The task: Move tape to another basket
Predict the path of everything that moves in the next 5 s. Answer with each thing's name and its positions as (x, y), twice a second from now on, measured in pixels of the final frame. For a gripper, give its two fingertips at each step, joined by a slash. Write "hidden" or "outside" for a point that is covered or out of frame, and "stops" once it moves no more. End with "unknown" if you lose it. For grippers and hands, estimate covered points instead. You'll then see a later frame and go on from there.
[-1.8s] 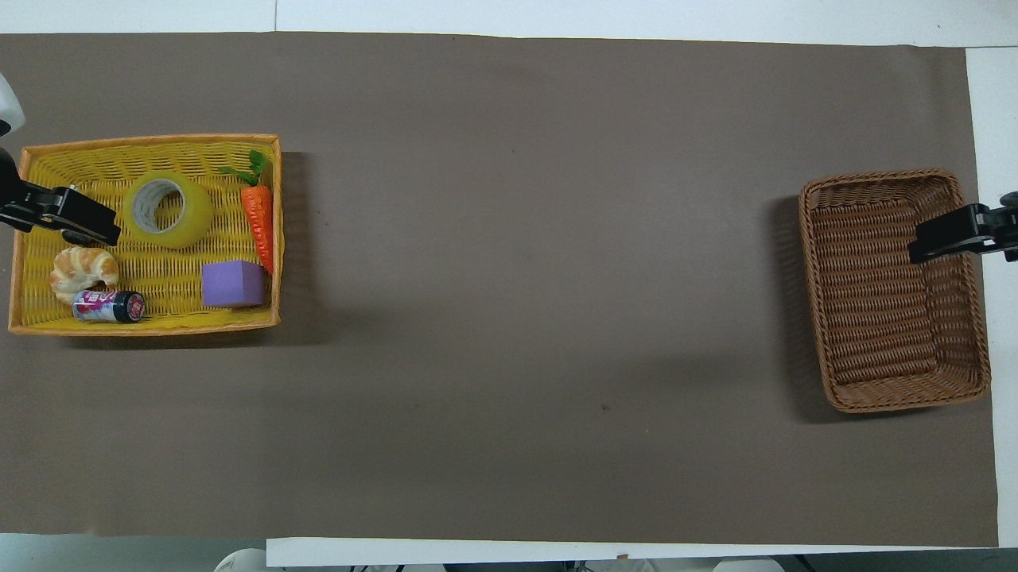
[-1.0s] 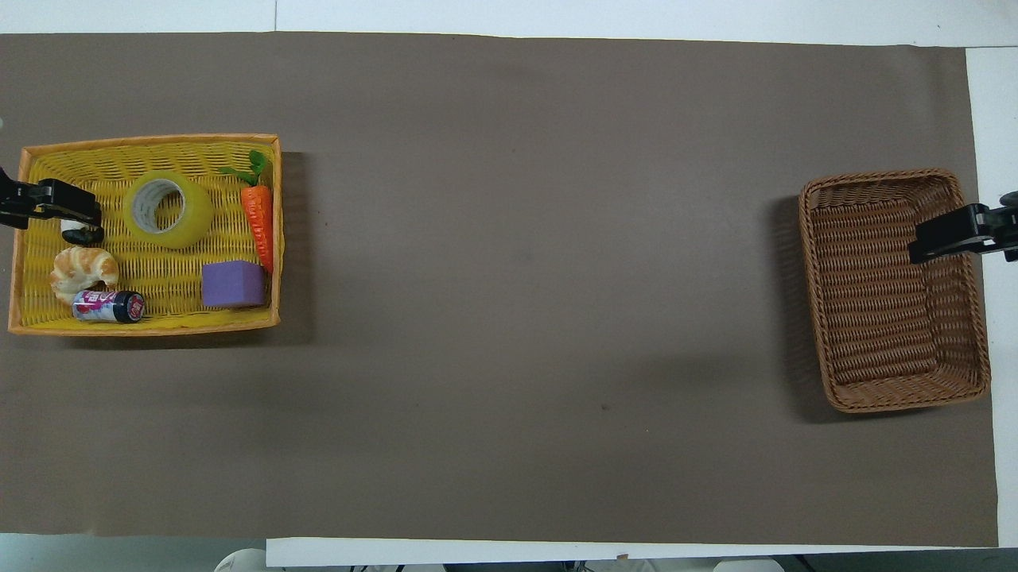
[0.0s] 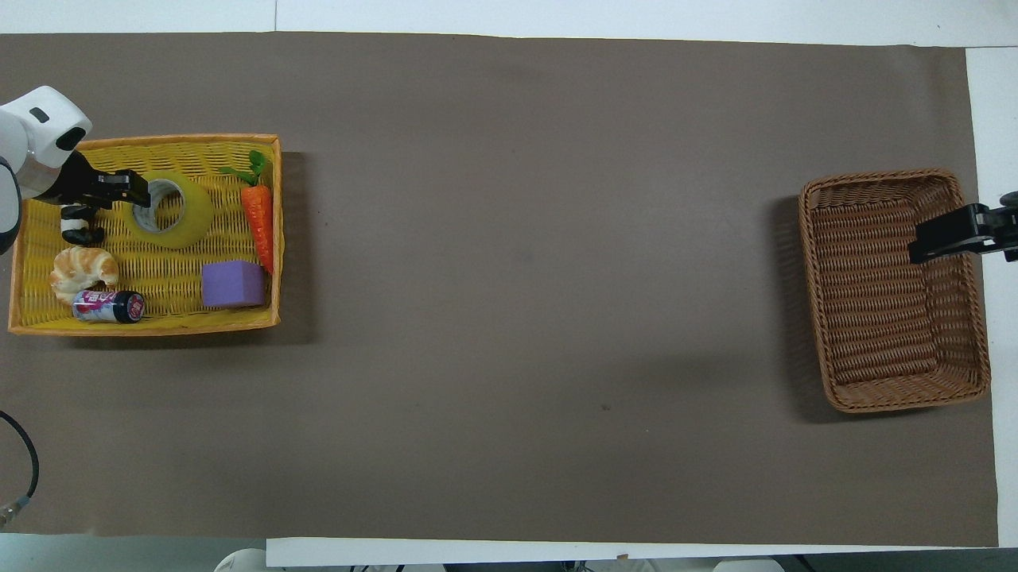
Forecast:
yellow tape roll: (169, 210) (169, 210) (168, 207) (193, 186) (373, 226) (546, 289) (481, 250) (464, 241) stops
robot's left gripper: (142, 199)/(105, 201) (154, 203)/(120, 205) (155, 207)/(137, 208) (139, 193)/(126, 194) (347, 211)/(332, 212) (516, 292)/(500, 293) (450, 254)/(434, 255) (439, 247)/(423, 248) stops
robot's right gripper: (1005, 251)/(917, 252) (1005, 251)/(917, 252) (1005, 251)/(917, 252) (1005, 251)/(917, 252) (1005, 251)/(917, 252) (1005, 251)/(917, 253) (908, 238)/(858, 227) (748, 204)/(724, 177) (626, 190)/(595, 155) (551, 219)/(517, 186) (527, 233)/(493, 199)

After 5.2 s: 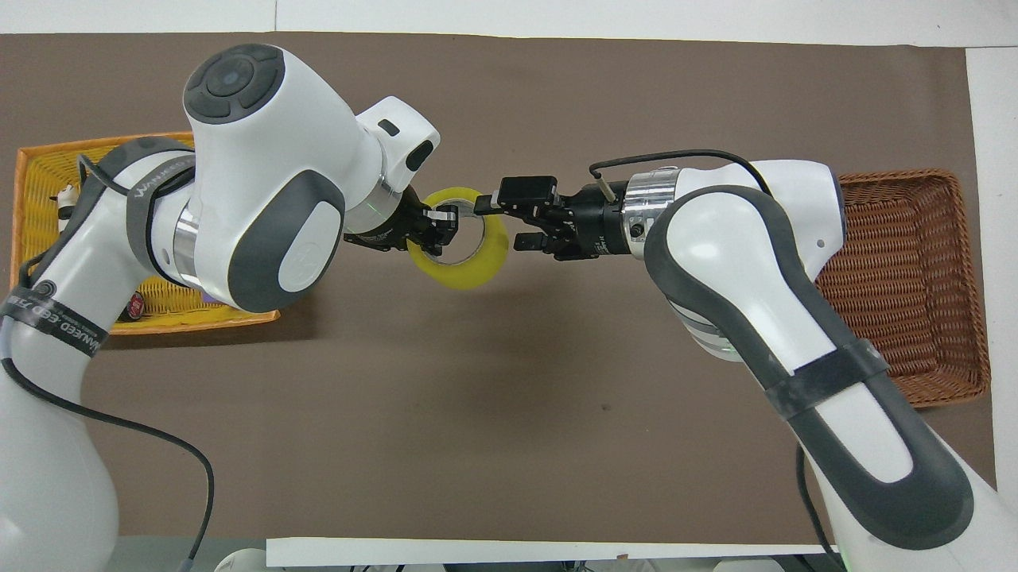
yellow tape roll: (458, 238) (458, 238) (458, 240) (469, 225) (573, 200) (788, 207) (915, 285) (882, 300) (878, 301) (886, 300) (886, 300)
robot's left gripper: (434, 245)/(418, 247) (434, 245)/(418, 247) (435, 246)/(418, 248) (417, 233)/(352, 240) (190, 181)/(120, 199) (56, 179)/outside (71, 184)/(2, 209) (92, 180)/(20, 200) (82, 184)/outside (81, 186)/outside (91, 195)/(5, 207)
robot's right gripper: (520, 238)/(485, 205) (511, 240)/(483, 215) (505, 239)/(484, 219) (505, 241)/(484, 221) (599, 223)/(581, 206) (831, 227)/(820, 218) (961, 300)/(951, 301) (912, 310)/(904, 313) (912, 302)/(900, 308) (1005, 276)/(967, 292) outside/(1004, 261)

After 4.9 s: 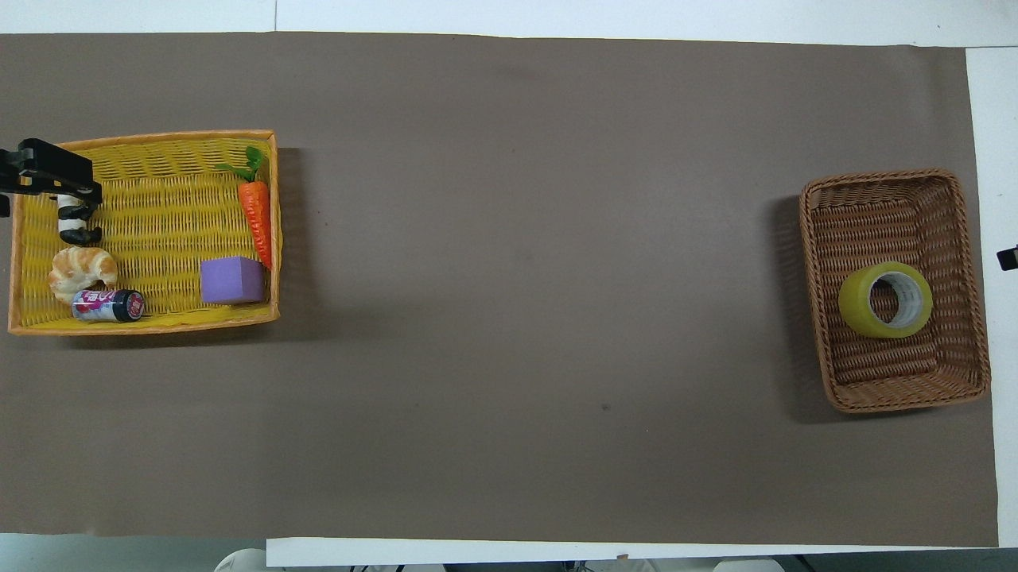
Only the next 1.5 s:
robot's right gripper: outside/(1006, 260) outside/(998, 268) outside/(958, 276) outside/(977, 294)

